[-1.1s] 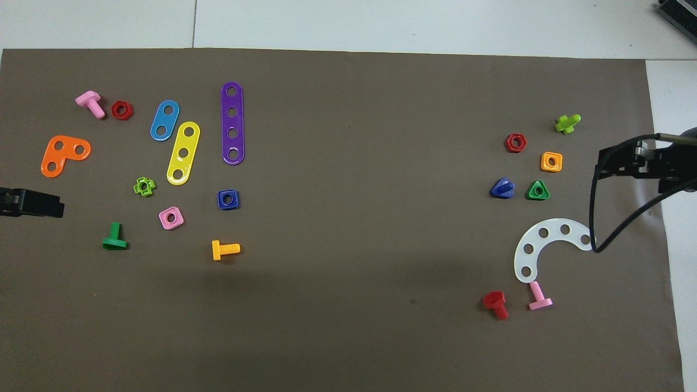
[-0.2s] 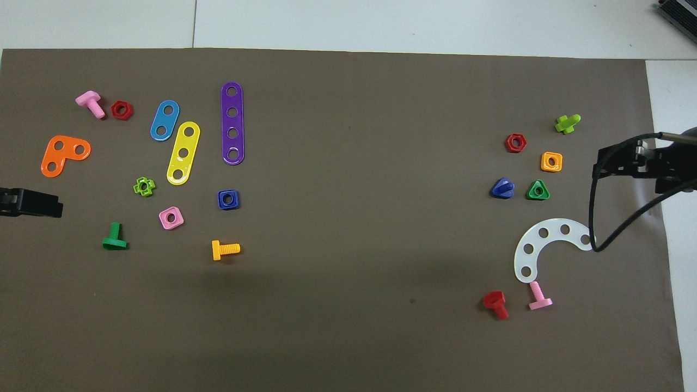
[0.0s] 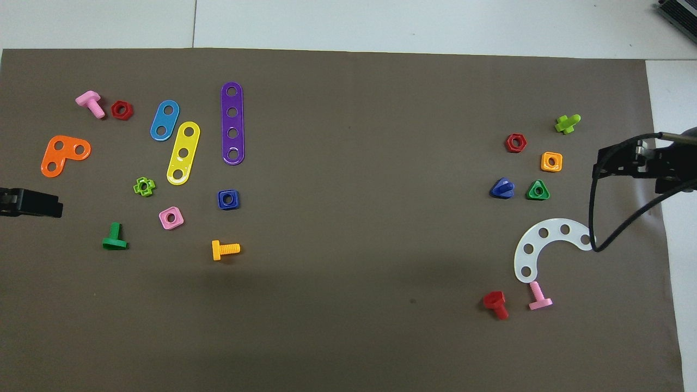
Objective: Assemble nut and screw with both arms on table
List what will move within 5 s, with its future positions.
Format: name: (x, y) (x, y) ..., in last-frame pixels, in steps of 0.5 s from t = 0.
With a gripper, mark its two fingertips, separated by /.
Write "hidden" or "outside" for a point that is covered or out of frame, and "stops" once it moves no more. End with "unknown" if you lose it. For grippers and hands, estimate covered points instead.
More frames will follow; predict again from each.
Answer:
blue triangular-head screw: (502, 188) (502, 188) (502, 188) (502, 188) (502, 188) (501, 188) (495, 188) (456, 185) (380, 201) (368, 206) (356, 211)
robot's left gripper: (53, 209)/outside (60, 207)/(2, 205) (102, 203)/(50, 202) (173, 190)/(129, 194) (208, 193)/(169, 199) (226, 182)/(192, 190) (238, 185)/(208, 194) (240, 188)/(216, 196) (238, 190)/(220, 196) (237, 188)/(219, 194) (229, 172)/(209, 178)
robot's right gripper: (655, 180)/(596, 166) (616, 156)/(564, 145) (573, 148)/(530, 139) (536, 173)/(497, 168) (523, 183)/(490, 179) (516, 186)/(493, 184) (505, 185)/(498, 184) (437, 186)/(429, 184) (392, 199)/(384, 197) (360, 208)/(352, 206) (350, 214)/(337, 211)

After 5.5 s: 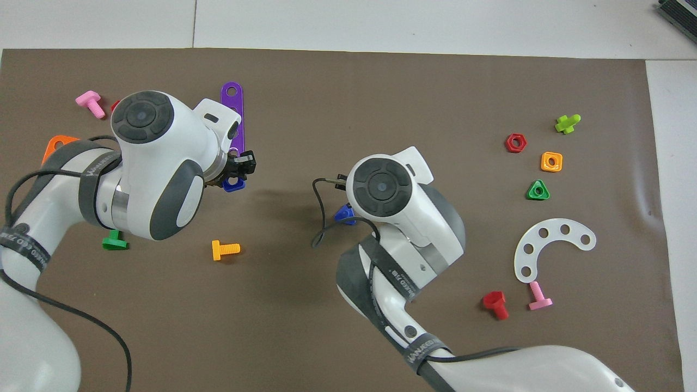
blue square nut: (233, 182) (305, 199) hidden hidden hidden hidden (346, 221) stops
robot's left gripper: (246, 174)/(227, 180) (319, 192)/(300, 200) (350, 205)/(332, 212) (355, 212)/(337, 219) (354, 212)/(336, 219) (360, 209)/(325, 224) (321, 176)/(281, 193) (216, 179)/(168, 185) (107, 184)/(55, 187) (70, 170)/(10, 174) (67, 173)/(6, 174)
robot's right gripper: (401, 193)/(361, 182) (503, 189)/(458, 177) (601, 178)/(549, 163) (648, 165)/(589, 148) (644, 180)/(585, 164) (645, 184)/(584, 173) stops

